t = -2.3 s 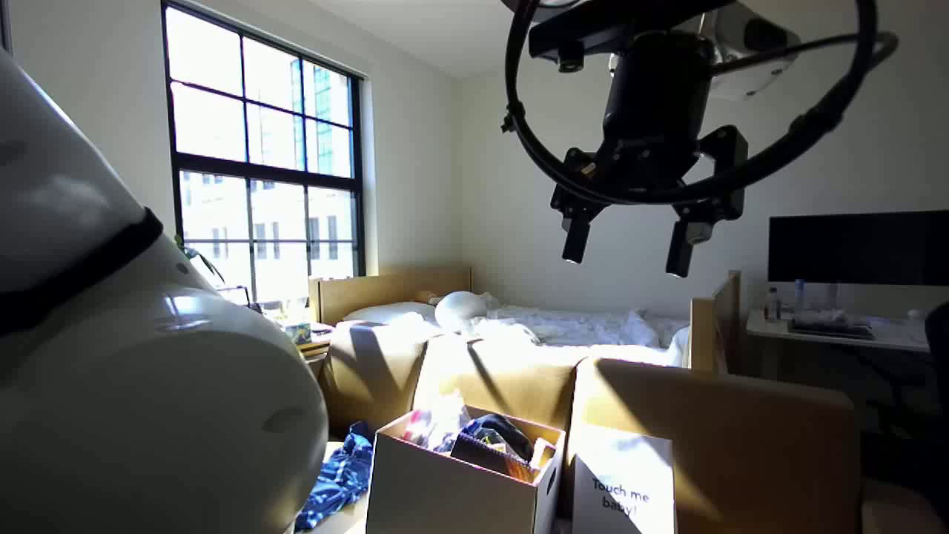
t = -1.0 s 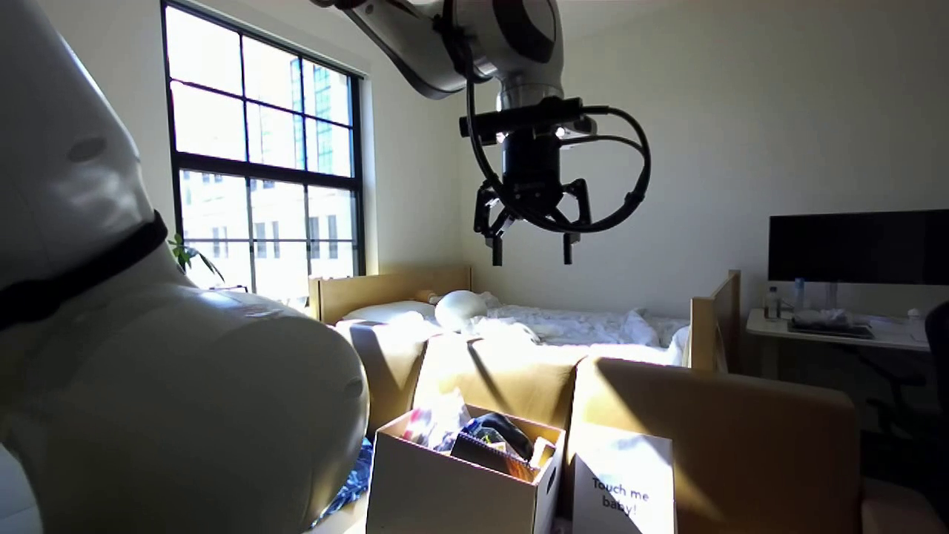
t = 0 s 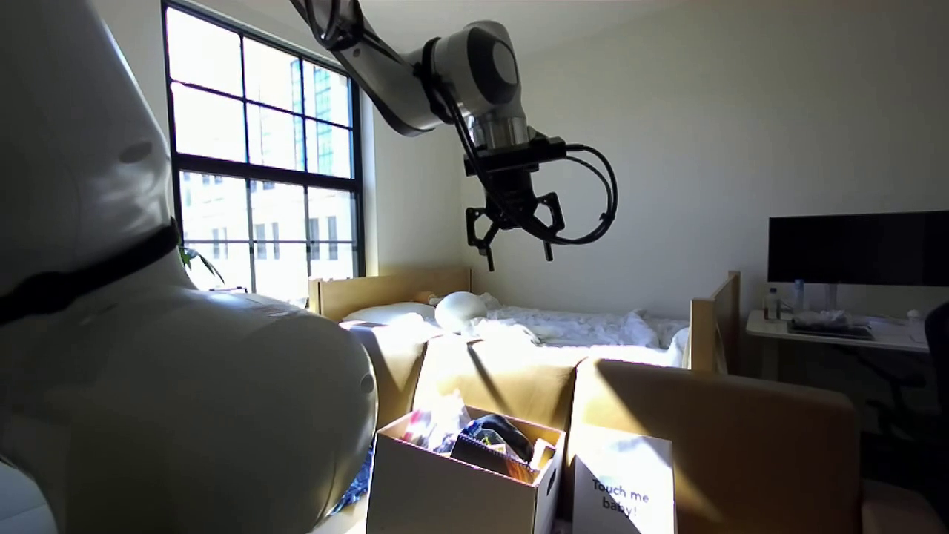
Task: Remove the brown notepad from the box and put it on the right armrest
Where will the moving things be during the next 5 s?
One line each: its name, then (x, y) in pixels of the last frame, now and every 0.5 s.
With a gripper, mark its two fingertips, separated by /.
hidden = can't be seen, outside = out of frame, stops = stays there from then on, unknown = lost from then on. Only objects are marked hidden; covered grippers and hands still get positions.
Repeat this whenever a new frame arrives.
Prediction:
gripper: (548, 260)/(495, 270) (544, 313)/(505, 323) (483, 347)/(451, 355) (456, 397)/(428, 403) (457, 406)/(430, 411) (474, 441)/(453, 449) (499, 406)/(477, 421) (475, 431)/(454, 443) (469, 443)/(449, 451) (446, 462)/(437, 461) (448, 465)/(445, 464)

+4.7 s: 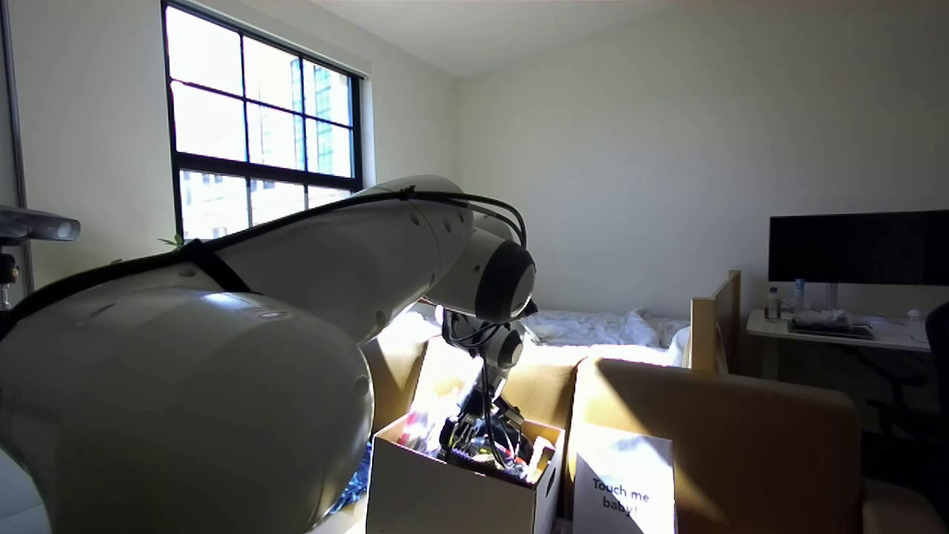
brown spiral notepad: (489, 487) (491, 482) (501, 452) (564, 408) (627, 363) (684, 330) (734, 339) (830, 336) (900, 345) (906, 390) (914, 484)
gripper: (445, 467)/(438, 466) (450, 461)/(447, 460) (465, 425)/(462, 424) (499, 347)/(495, 347) (564, 301)/(561, 302) (648, 298)/(644, 301) (664, 303)/(659, 306) (776, 291)/(772, 297) (835, 316)/(832, 323) (825, 334)/(823, 341) (867, 437)/(866, 446)

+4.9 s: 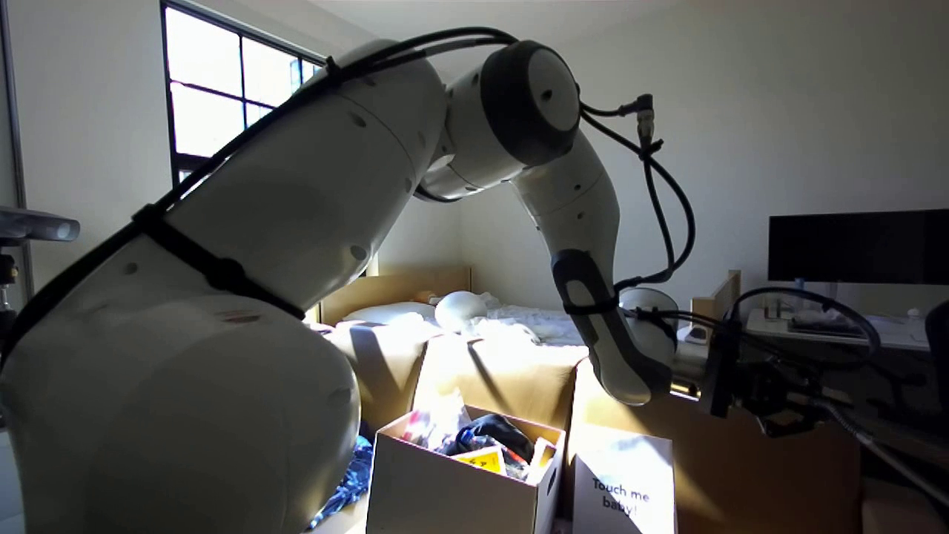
brown spiral notepad: (910, 467) (922, 527) hidden hidden hidden hidden hidden hidden hidden hidden hidden
gripper: (852, 408)/(851, 416) outside (940, 506)/(941, 517) outside outside outside outside outside outside (909, 528)/outside (875, 514)/outside

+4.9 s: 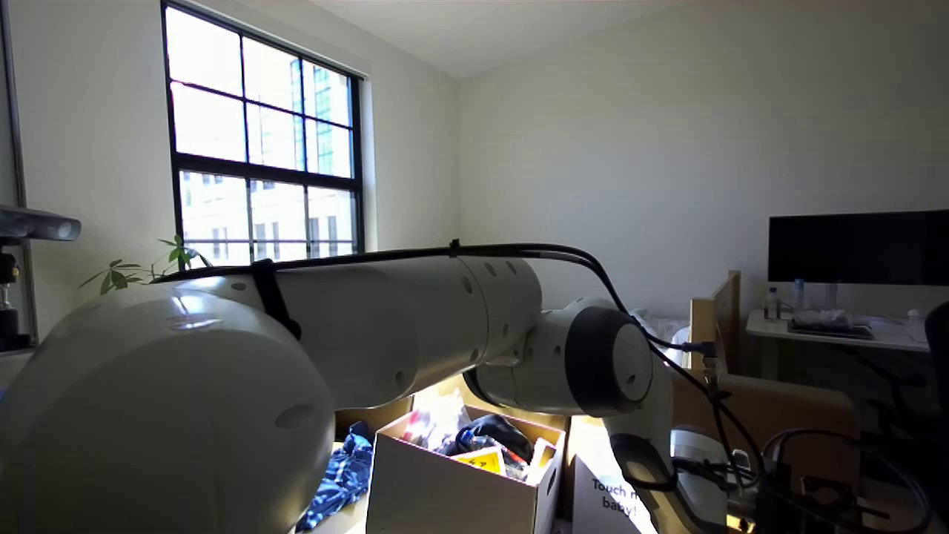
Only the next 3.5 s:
gripper: (887, 517)/outside (792, 481)/(782, 529) (759, 430)/(748, 472) (766, 424)/(756, 467) (776, 438)/(755, 480) (742, 453)/(705, 484) (706, 361)/(665, 384) (637, 383)/(591, 398)

